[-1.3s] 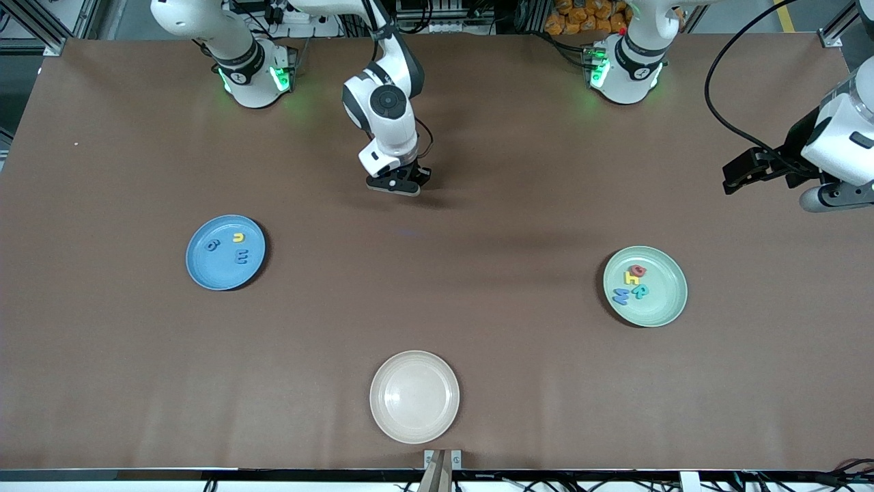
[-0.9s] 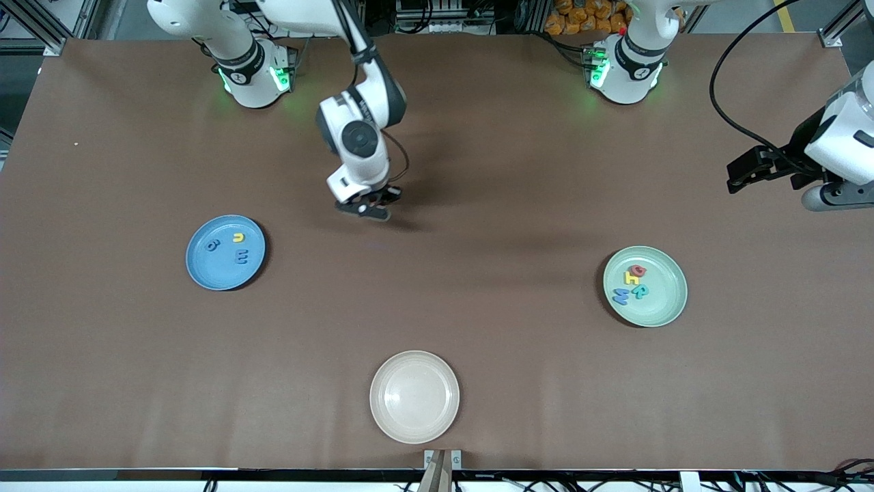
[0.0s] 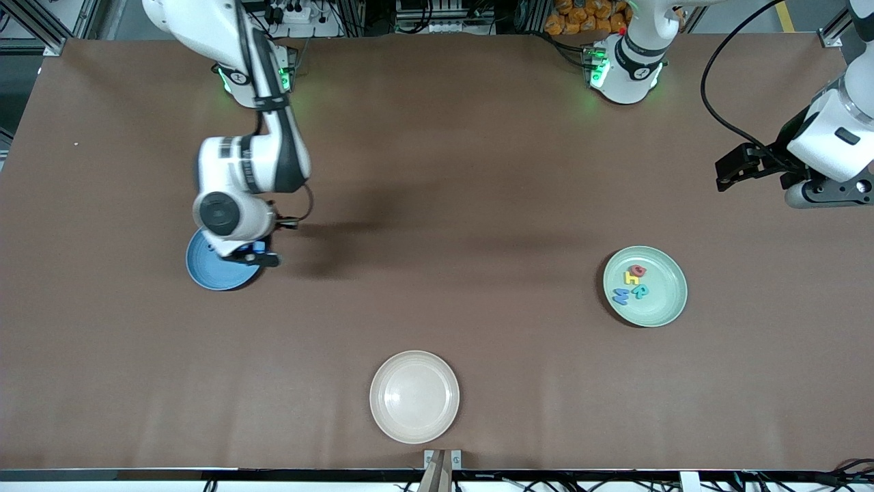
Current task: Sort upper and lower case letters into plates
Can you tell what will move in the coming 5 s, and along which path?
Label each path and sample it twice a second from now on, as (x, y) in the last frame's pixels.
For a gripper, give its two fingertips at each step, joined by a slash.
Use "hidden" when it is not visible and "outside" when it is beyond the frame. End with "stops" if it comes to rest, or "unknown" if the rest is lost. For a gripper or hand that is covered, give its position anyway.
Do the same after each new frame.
robot's right gripper: (272, 220)/(283, 221) (196, 242)/(208, 244) (184, 263)/(194, 266) (209, 265)/(218, 268) (210, 262)/(228, 267) (190, 263)/(226, 266) (134, 244)/(169, 246) (59, 215)/(102, 215) (33, 195)/(79, 200) (63, 202)/(110, 207) (81, 204)/(128, 207)

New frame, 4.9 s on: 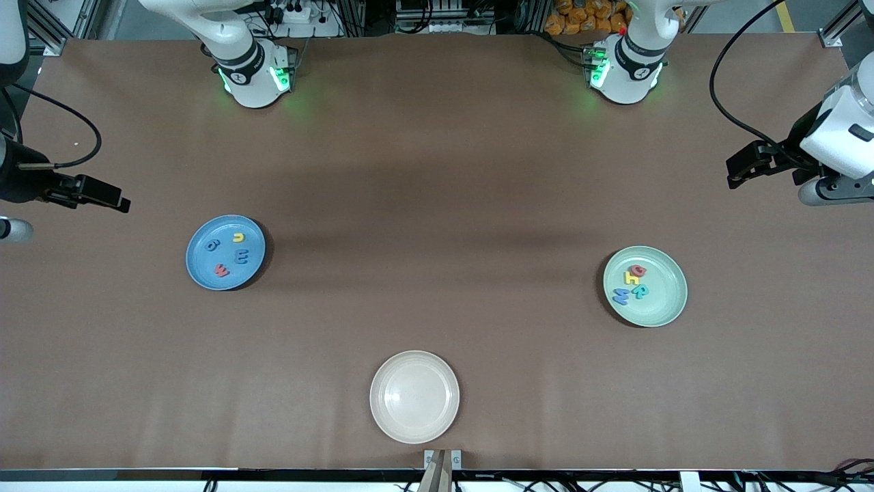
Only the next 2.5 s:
robot's left gripper: (732, 185)/(792, 180) (737, 179)/(797, 175) (738, 179)/(798, 174) (752, 176)/(811, 170) (748, 179)/(806, 174) (744, 179)/(802, 174)
robot's right gripper: (80, 203)/(127, 207) (64, 216)/(114, 216) (23, 219)/(82, 214) (2, 213)/(62, 213) (10, 209)/(69, 210) (11, 209)/(69, 210)

